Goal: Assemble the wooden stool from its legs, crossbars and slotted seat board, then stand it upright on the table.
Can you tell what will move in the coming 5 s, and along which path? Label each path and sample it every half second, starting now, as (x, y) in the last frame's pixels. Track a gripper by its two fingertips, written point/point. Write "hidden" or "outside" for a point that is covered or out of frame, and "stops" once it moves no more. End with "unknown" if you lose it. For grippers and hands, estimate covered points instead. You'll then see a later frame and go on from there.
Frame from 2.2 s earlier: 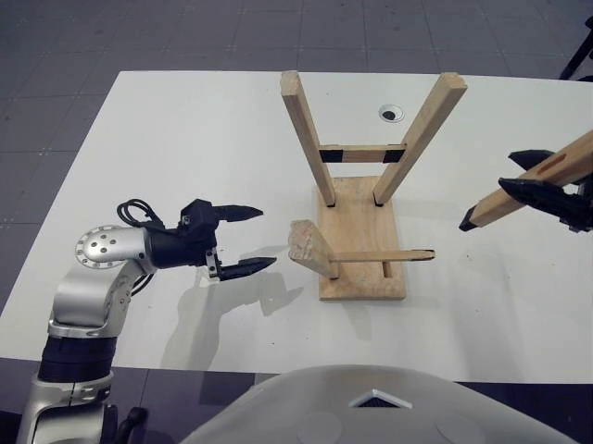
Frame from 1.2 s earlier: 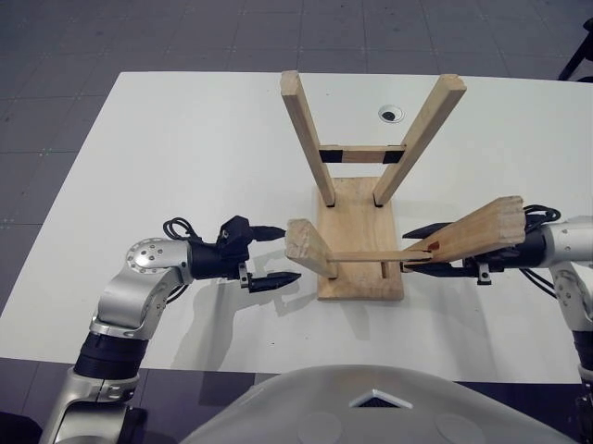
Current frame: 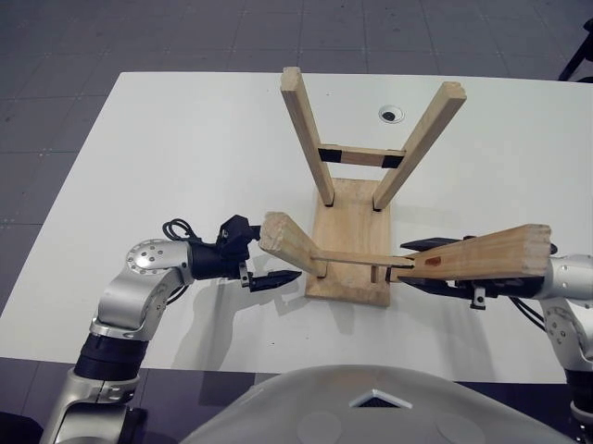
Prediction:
wooden stool: (353, 201) (353, 201) (355, 203) (355, 202) (354, 199) (359, 185) (363, 170) (366, 164) stops
wooden stool leg: (475, 258) (463, 258) (453, 260) (447, 265) (442, 260) (436, 238) (430, 215) (428, 207) stops
left gripper: (287, 231)/(302, 272) (287, 231)/(302, 272) (287, 231)/(302, 272) (288, 231)/(304, 272) (290, 218)/(311, 262) (301, 150)/(348, 200) (312, 81)/(385, 139) (327, 101)/(403, 147) (337, 150)/(401, 179) (336, 156)/(389, 179) (336, 162)/(377, 179)
right gripper: (400, 245)/(397, 277) (389, 247)/(385, 278) (385, 249)/(382, 279) (381, 251)/(378, 282) (378, 247)/(375, 277) (378, 227)/(372, 256) (379, 207)/(370, 235) (379, 199)/(369, 227) stops

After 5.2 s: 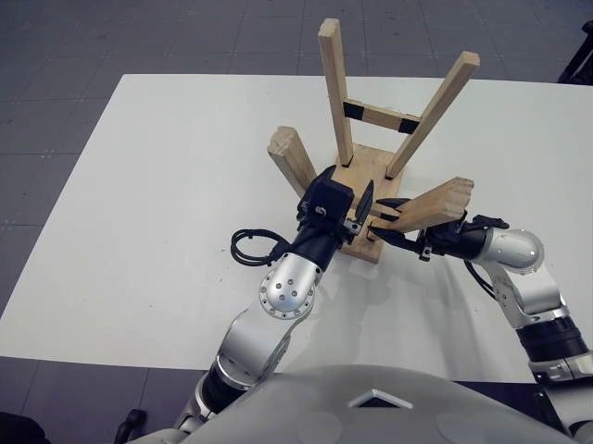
wooden stool: (367, 165) (366, 166) (365, 167) (362, 167) (361, 165) (358, 164) (359, 166) (362, 175) (369, 191) (371, 192) (386, 213)
wooden stool leg: (426, 209) (427, 206) (427, 202) (423, 202) (420, 200) (417, 199) (420, 202) (428, 213) (440, 233) (444, 232) (467, 265)
left gripper: (335, 165)/(372, 179) (226, 90)/(268, 98) (116, 15)/(164, 16) (146, 110)/(196, 112) (258, 195)/(289, 201) (306, 228)/(326, 244) (280, 227)/(295, 249) (256, 223)/(269, 247) stops
right gripper: (376, 201)/(369, 228) (378, 201)/(371, 229) (380, 202)/(373, 230) (377, 201)/(370, 230) (375, 199)/(368, 228) (372, 199)/(366, 227) (373, 202)/(368, 231) (377, 212)/(373, 241) (383, 231)/(382, 260) (385, 231)/(385, 261) (394, 240)/(398, 286)

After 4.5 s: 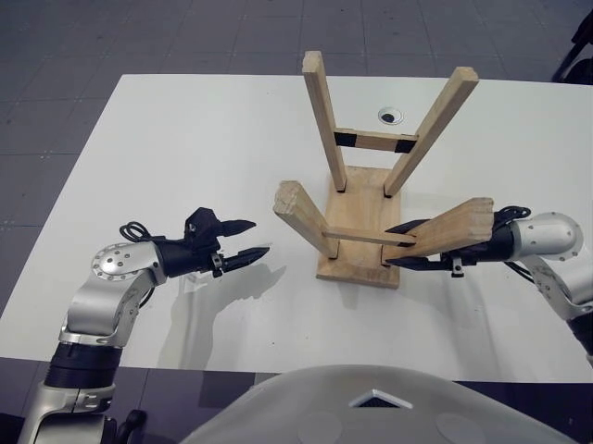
wooden stool: (371, 192) (386, 213) (387, 202) (387, 189) (389, 189) (389, 189) (389, 189) (389, 189) (389, 189) (385, 186) (382, 183)
wooden stool leg: (444, 232) (467, 265) (466, 247) (465, 226) (468, 226) (468, 226) (468, 226) (468, 226) (468, 226) (461, 223) (456, 219)
left gripper: (257, 224)/(270, 248) (259, 225)/(272, 249) (262, 226)/(276, 251) (264, 225)/(278, 250) (261, 212)/(276, 234) (260, 205)/(277, 224) (261, 205)/(279, 224) stops
right gripper: (385, 231)/(385, 261) (394, 240)/(398, 286) (401, 224)/(398, 275) (438, 215)/(429, 271) (541, 124)/(512, 156) (554, 29)/(485, 79) (574, 0)/(460, 0) (429, 108)/(363, 157) (546, 31)/(496, 81) (545, 59)/(486, 101) outside

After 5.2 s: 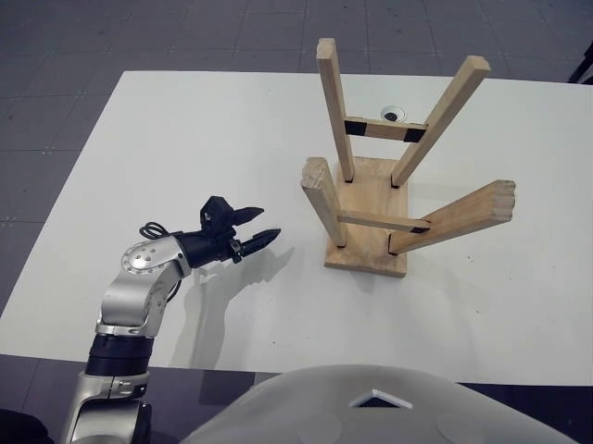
wooden stool: (382, 182) (381, 182) (377, 182) (373, 181) (371, 177) (370, 173) (391, 167) (400, 167) (393, 177) (386, 186) (386, 186)
wooden stool leg: (456, 218) (455, 218) (454, 215) (452, 211) (448, 206) (445, 202) (479, 182) (495, 173) (492, 176) stops
left gripper: (264, 210)/(281, 228) (302, 234)/(320, 256) (313, 238)/(334, 258) (313, 232)/(333, 252) (318, 230)/(335, 254) (323, 228)/(336, 255) (374, 210)/(389, 237) (394, 205)/(410, 232) (377, 214)/(393, 244) (360, 224)/(375, 256) (308, 207)/(319, 238)
right gripper: outside (520, 54)/(468, 87) (469, 85)/(430, 125) (448, 122)/(414, 167) (470, 148)/(430, 193) (491, 175)/(446, 219) (498, 198)/(454, 237) (504, 208)/(460, 243) (510, 203)/(464, 239) (515, 199)/(467, 234) (503, 209)/(458, 248)

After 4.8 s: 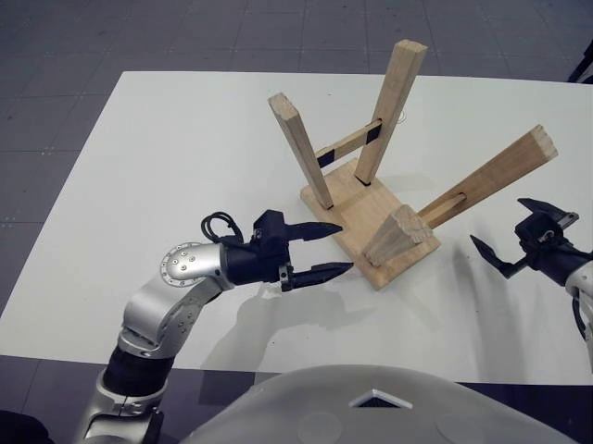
wooden stool: (386, 186) (386, 186) (386, 186) (396, 189) (406, 191) (398, 207) (376, 223) (367, 228) stops
wooden stool leg: (488, 179) (488, 179) (488, 179) (487, 202) (486, 225) (489, 243) (475, 260) (464, 267) stops
left gripper: (343, 228)/(354, 264) (257, 176)/(267, 201) (281, 155)/(296, 175) (292, 173)/(304, 196) (302, 191)/(311, 216) (302, 226)/(307, 255) (286, 246)/(289, 278) (254, 219)/(263, 256) (234, 204)/(243, 255) (253, 218)/(254, 287) (279, 220)/(281, 289)
right gripper: (518, 199)/(470, 235) (480, 225)/(441, 268) (467, 224)/(432, 271) (474, 208)/(439, 253) (482, 191)/(446, 234) (470, 186)/(441, 231) (448, 193)/(428, 239) (486, 199)/(457, 243) (524, 220)/(494, 271) (496, 232)/(481, 300) (463, 226)/(456, 290)

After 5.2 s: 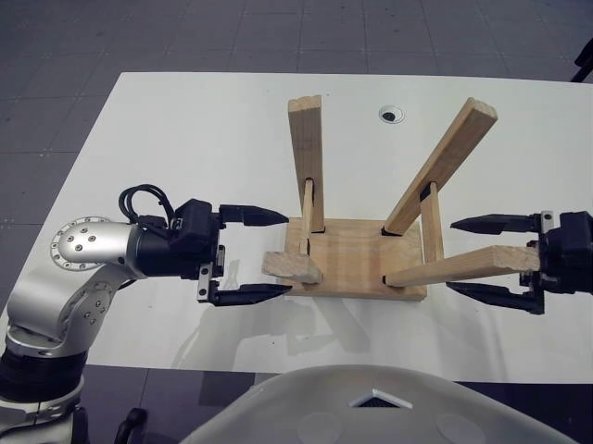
wooden stool: (368, 228) (367, 227) (367, 226) (366, 224) (363, 219) (358, 216) (355, 226) (353, 252) (354, 273) stops
wooden stool leg: (464, 266) (463, 264) (460, 263) (456, 261) (450, 256) (444, 251) (445, 241) (445, 236) (424, 239) (421, 243) (426, 244)
left gripper: (289, 220)/(292, 287) (296, 217)/(299, 287) (303, 222)/(306, 285) (306, 231)/(308, 269) (305, 232)/(308, 261) (303, 228)/(307, 256) (302, 226)/(304, 254) (308, 222)/(301, 239) (320, 221)/(317, 225) (320, 209)/(318, 207) (316, 205)/(308, 203)
right gripper: (450, 226)/(446, 283) (440, 245)/(439, 277) (435, 255)/(434, 277) (432, 253)/(430, 274) (425, 248)/(424, 269) (419, 242)/(417, 263) (421, 233)/(420, 254) (422, 222)/(427, 236) (405, 210)/(412, 208) (400, 217)/(407, 210) (403, 227)/(415, 212)

